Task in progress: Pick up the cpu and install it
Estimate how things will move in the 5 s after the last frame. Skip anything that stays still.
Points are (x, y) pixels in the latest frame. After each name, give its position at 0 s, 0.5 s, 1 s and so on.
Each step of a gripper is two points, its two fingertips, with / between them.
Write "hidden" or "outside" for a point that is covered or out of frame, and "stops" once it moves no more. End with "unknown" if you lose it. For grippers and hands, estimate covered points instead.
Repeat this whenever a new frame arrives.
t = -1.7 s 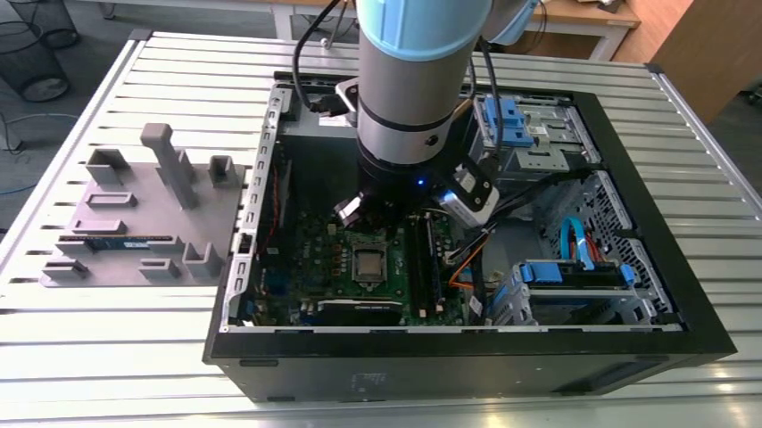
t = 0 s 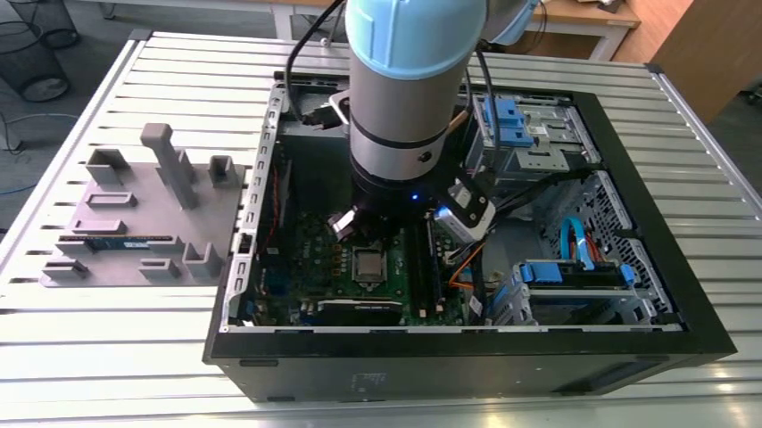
gripper: (387, 249)/(386, 249) (385, 249)/(384, 249) (384, 248)/(384, 248) (385, 246)/(384, 246) (385, 241)/(385, 242) (386, 236)/(385, 236) (386, 232)/(386, 232) (386, 224)/(385, 224) (385, 216)/(385, 216) (387, 211)/(387, 212) (396, 210)/(396, 210)

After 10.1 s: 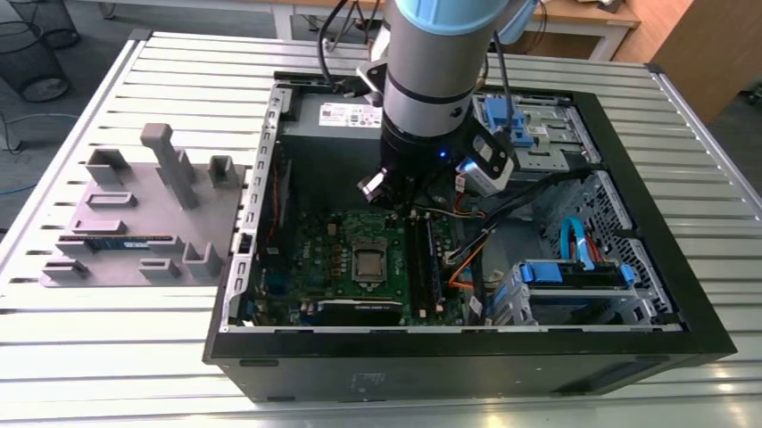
gripper: (405, 214)/(405, 214) (405, 215)/(405, 215) (405, 215)/(405, 216) (405, 216)/(405, 216) (405, 218)/(405, 218) (406, 221)/(405, 221) (406, 226)/(406, 226) (406, 230)/(406, 230) stops

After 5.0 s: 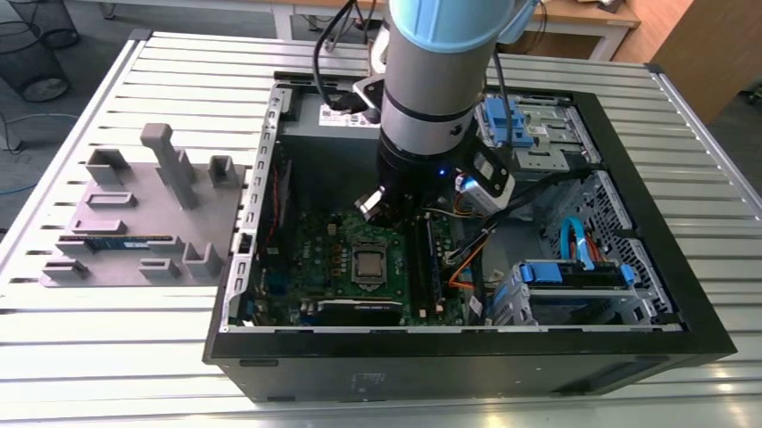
gripper: (404, 232)/(404, 232) (402, 234)/(402, 234) (402, 236)/(402, 236) (400, 237)/(400, 238) (396, 238)/(396, 238) (396, 241)/(395, 241) (396, 244)/(395, 244) stops

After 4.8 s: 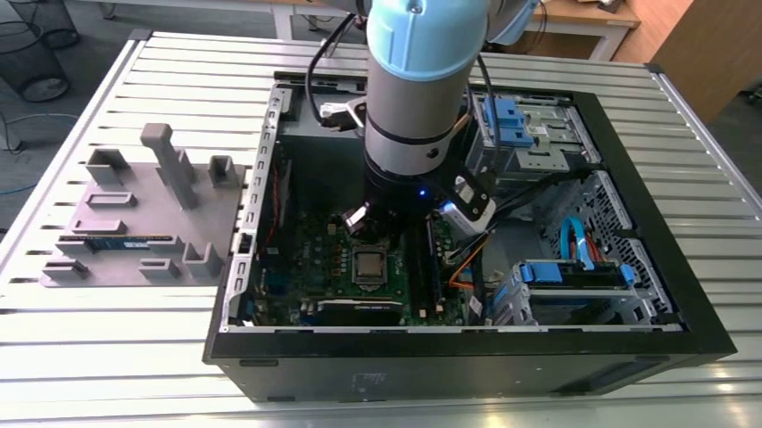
metal CPU socket retention bracket: (368, 232) (368, 232) (368, 233) (368, 234) (369, 235) (369, 236) (369, 238) (369, 241) (369, 244) stops
gripper: (395, 248)/(395, 248) (395, 248)/(395, 248) (395, 249)/(395, 249) (395, 250)/(395, 250) (395, 253)/(395, 253) (396, 255)/(395, 255) (397, 257)/(397, 257) (398, 259)/(398, 259) stops

